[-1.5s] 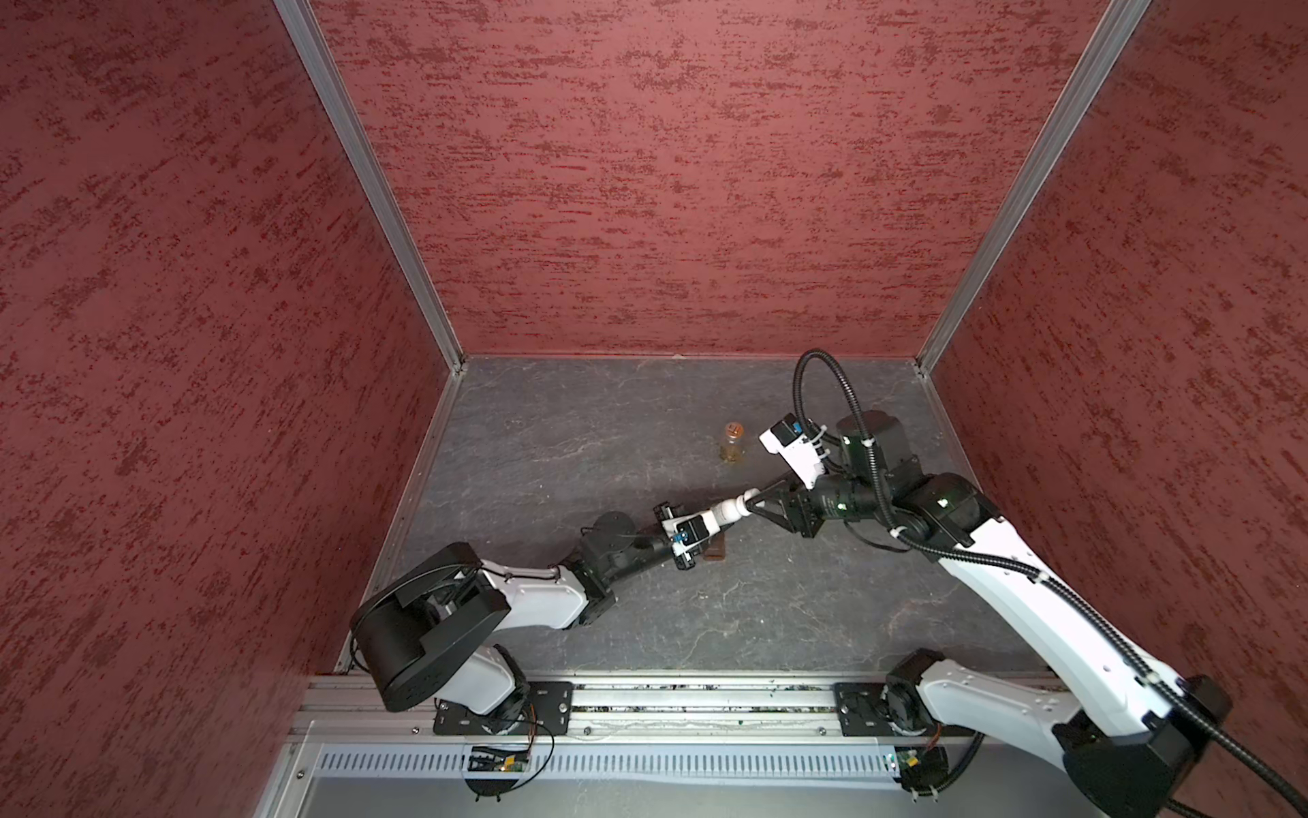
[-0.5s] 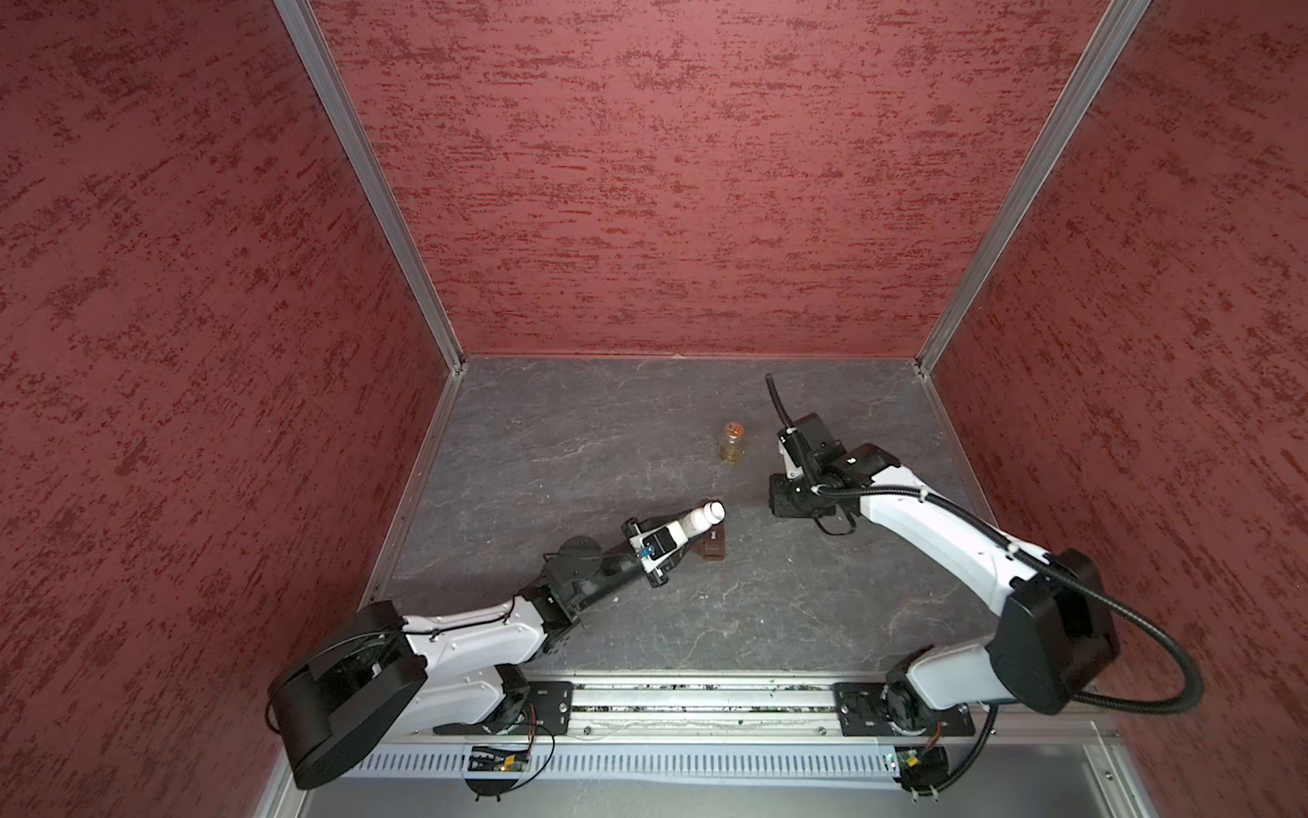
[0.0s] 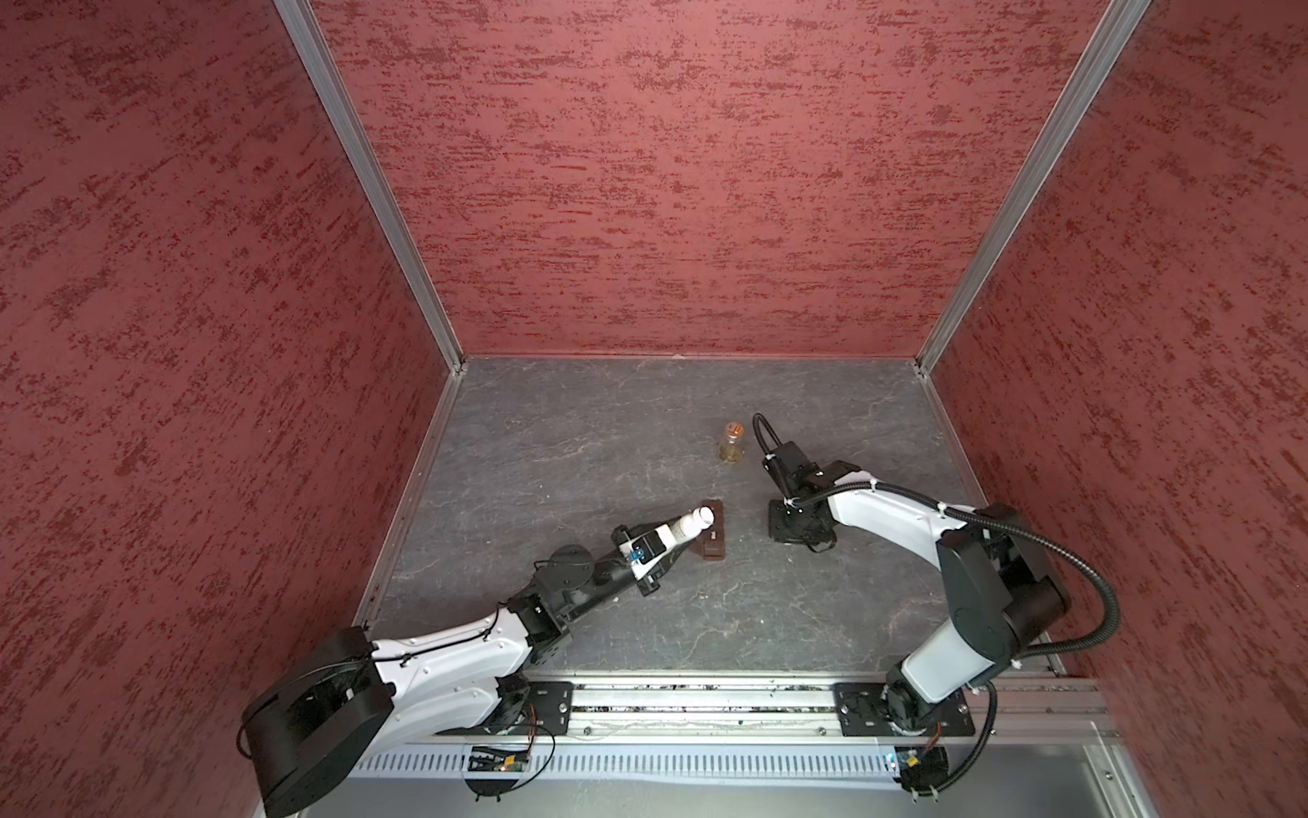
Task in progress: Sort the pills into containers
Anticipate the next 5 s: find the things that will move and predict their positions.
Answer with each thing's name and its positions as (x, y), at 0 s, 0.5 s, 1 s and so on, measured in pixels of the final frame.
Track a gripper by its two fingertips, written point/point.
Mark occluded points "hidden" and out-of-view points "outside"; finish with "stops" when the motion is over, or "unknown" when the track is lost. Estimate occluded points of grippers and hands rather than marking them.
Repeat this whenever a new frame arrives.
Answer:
robot's right gripper: (780, 534)/(796, 536) (782, 534)/(797, 535) (778, 526)/(805, 530) (770, 498)/(789, 504) (768, 526)/(779, 530) stops

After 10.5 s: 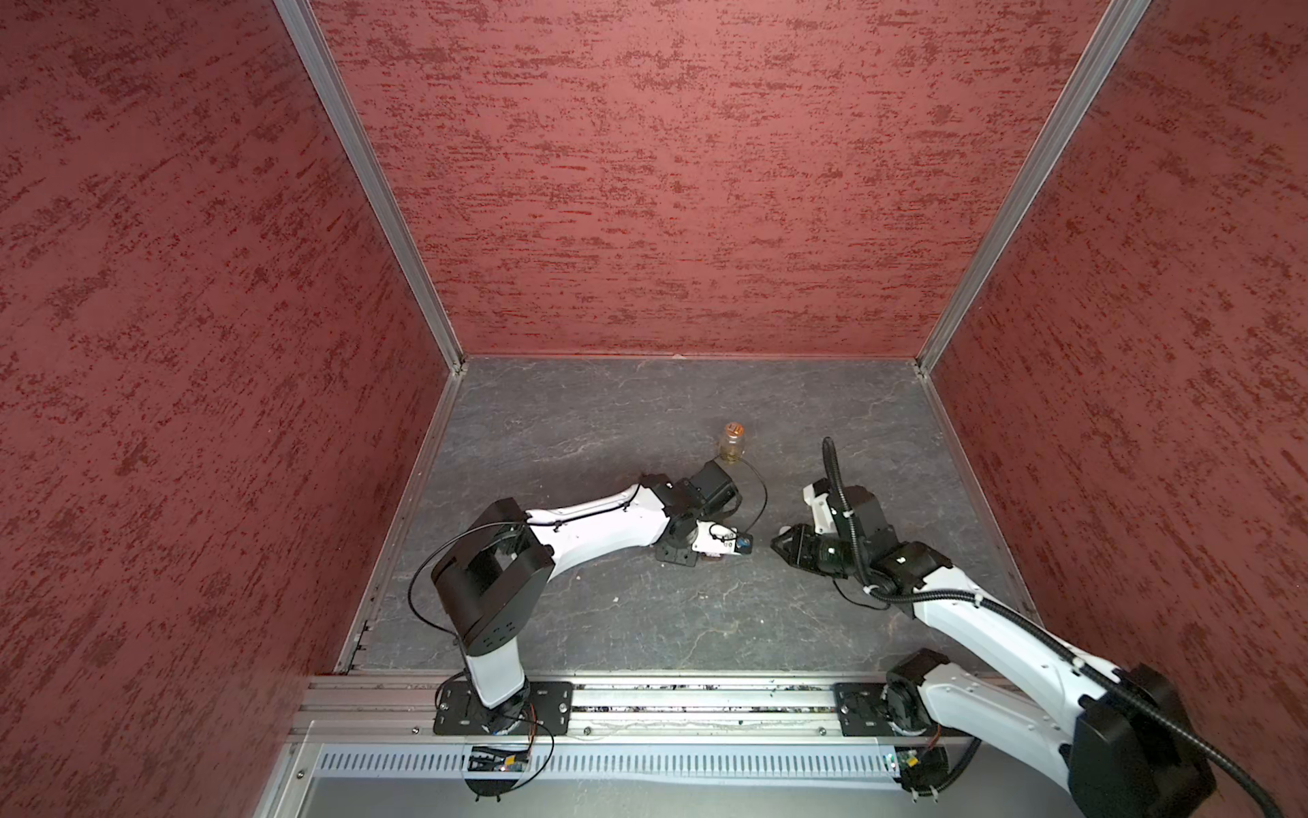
white pill bottle: hidden hidden hidden hidden (705, 507) (713, 507) (719, 514) (723, 522) stops
robot's left gripper: (687, 531)/(683, 549) (688, 527)/(685, 545) (688, 522)/(687, 541) (689, 511)/(692, 530) (688, 506)/(698, 524) (705, 501)/(716, 519) (712, 510)/(723, 528) (717, 519)/(728, 537) stops
robot's right gripper: (772, 544)/(783, 548) (773, 546)/(784, 550) (774, 545)/(785, 548) (778, 532)/(790, 537) (782, 521)/(794, 527) (785, 521)/(799, 528) (793, 525)/(811, 532) (790, 527)/(812, 534) (781, 525)/(805, 532) stops

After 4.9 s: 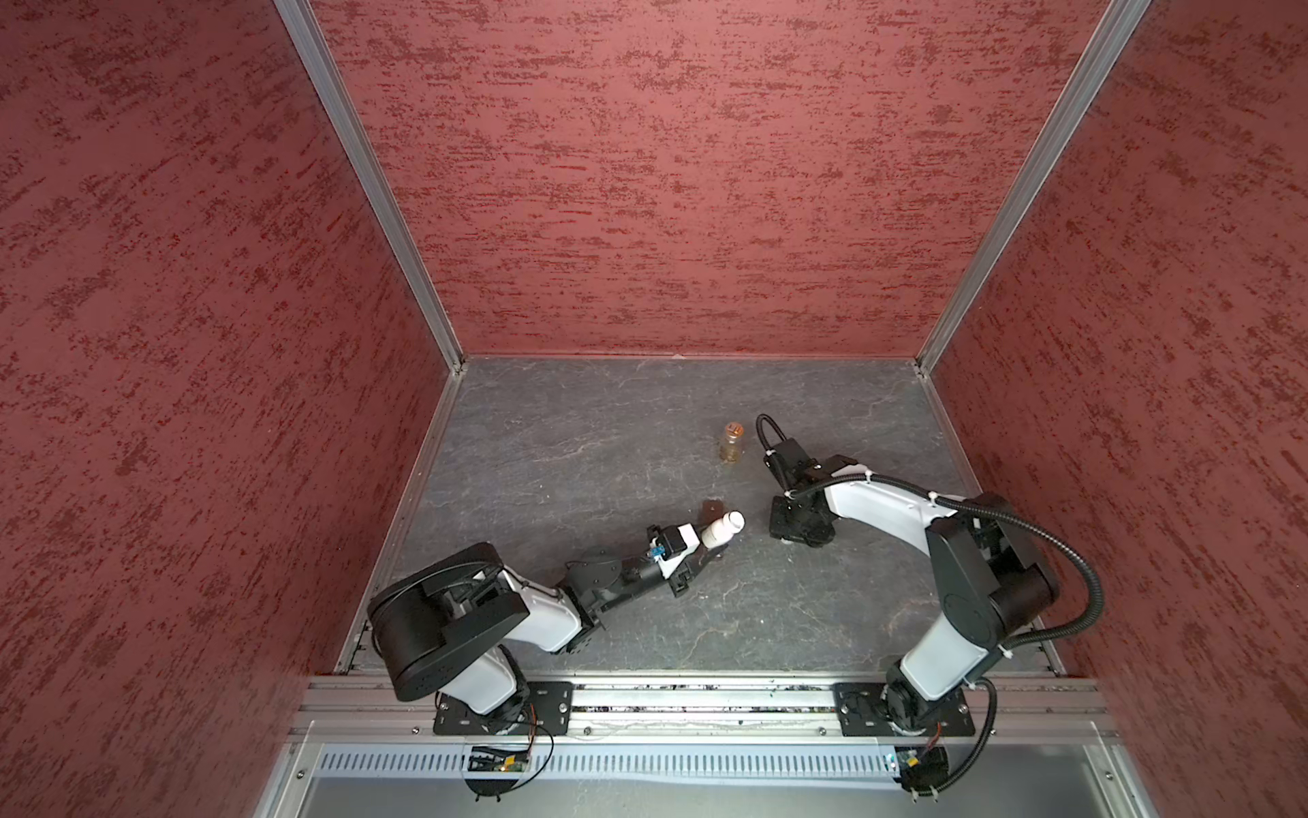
white pill bottle: (723, 530) (721, 532) (721, 534) (721, 534) (721, 534) (719, 534) (722, 532) (735, 526) (748, 519) (758, 514) (760, 516)
white bottle cap: (787, 534) (787, 534) (786, 534) (782, 534) (781, 534) (781, 534) (781, 531) (782, 520) (784, 508) stops
robot's left gripper: (716, 525)/(726, 544) (716, 527)/(725, 546) (714, 529)/(724, 548) (715, 529)/(724, 548) (714, 529)/(724, 549) (712, 529)/(722, 548) (712, 528)/(722, 548) (710, 531)/(720, 550) (736, 520)/(745, 538) (754, 507)/(763, 525) (757, 509)/(765, 528)
robot's right gripper: (779, 533)/(803, 538) (779, 532)/(801, 537) (780, 531)/(797, 534) (781, 529)/(795, 532) (783, 523)/(800, 526) (772, 522)/(795, 526) (773, 531)/(794, 533) (777, 525)/(793, 527) (782, 468)/(797, 470) (780, 499)/(795, 500) (774, 507)/(789, 508)

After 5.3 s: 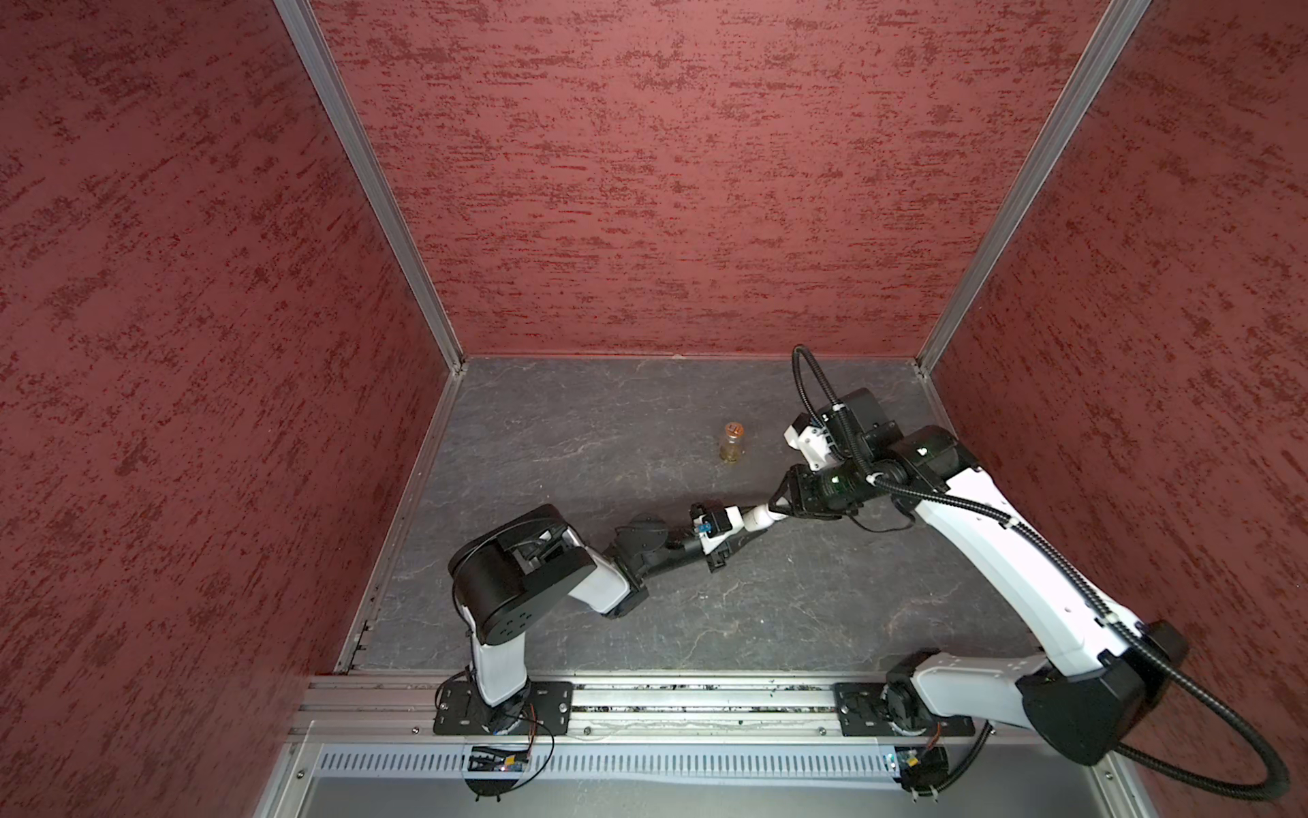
robot's right gripper: (771, 507)/(786, 508) (766, 509)/(780, 511) (770, 506)/(785, 512) (772, 505)/(791, 514) (774, 496)/(803, 508) (765, 480)/(799, 484) (759, 490)/(786, 492) (756, 491)/(786, 492) (755, 492)/(782, 492) (757, 515)/(782, 514) (757, 482)/(792, 480)

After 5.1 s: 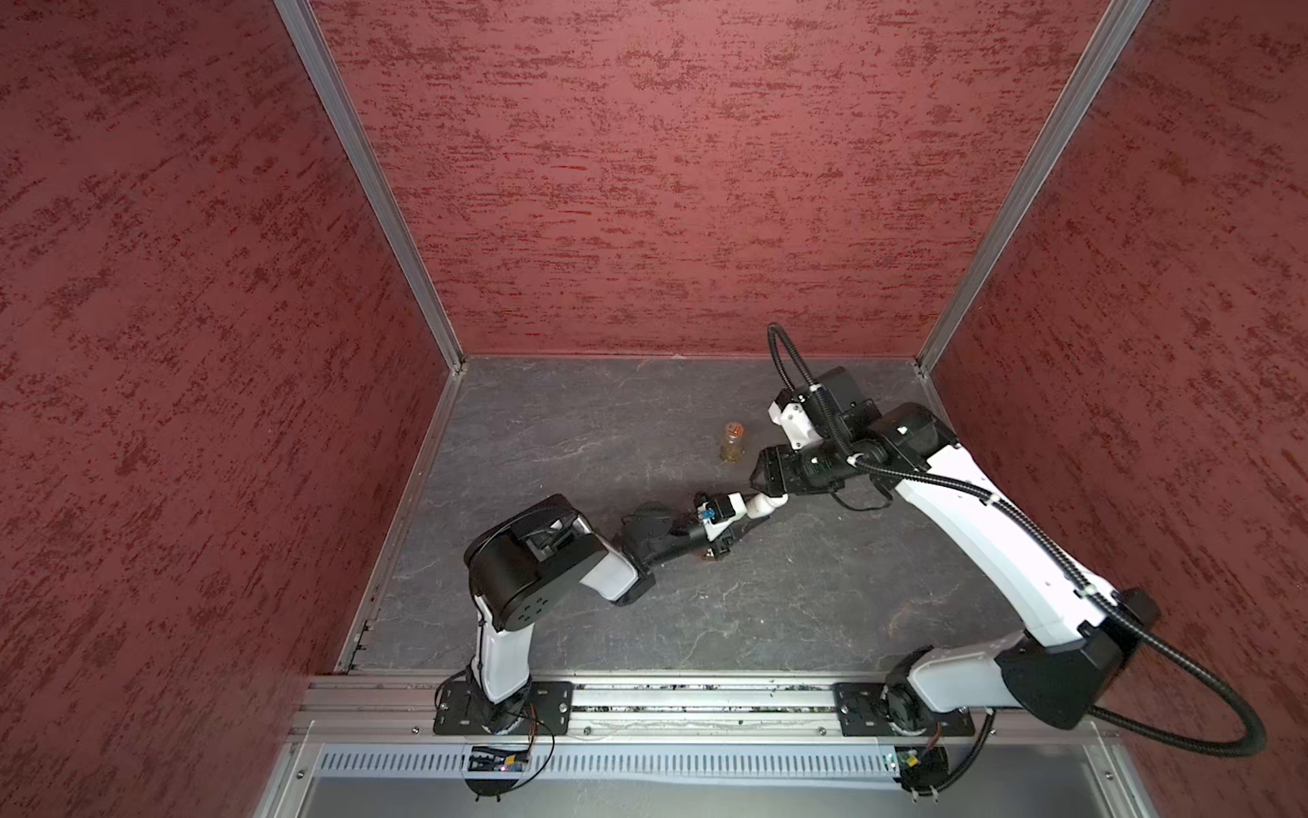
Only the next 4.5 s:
robot's left gripper: (759, 497)/(767, 515) (760, 499)/(768, 517) (760, 497)/(768, 516) (759, 497)/(767, 515) (759, 497)/(767, 515) (760, 496)/(768, 515) (767, 498)/(777, 516) (764, 490)/(786, 529) (754, 492)/(781, 537) (702, 489)/(734, 523)
robot's right gripper: (752, 483)/(786, 480) (751, 491)/(779, 488) (760, 515)/(789, 511) (763, 498)/(793, 493) (765, 499)/(786, 495) (767, 498)/(783, 496) (778, 497)/(795, 500) (783, 495)/(801, 498) (786, 493)/(804, 495) (784, 485)/(803, 486)

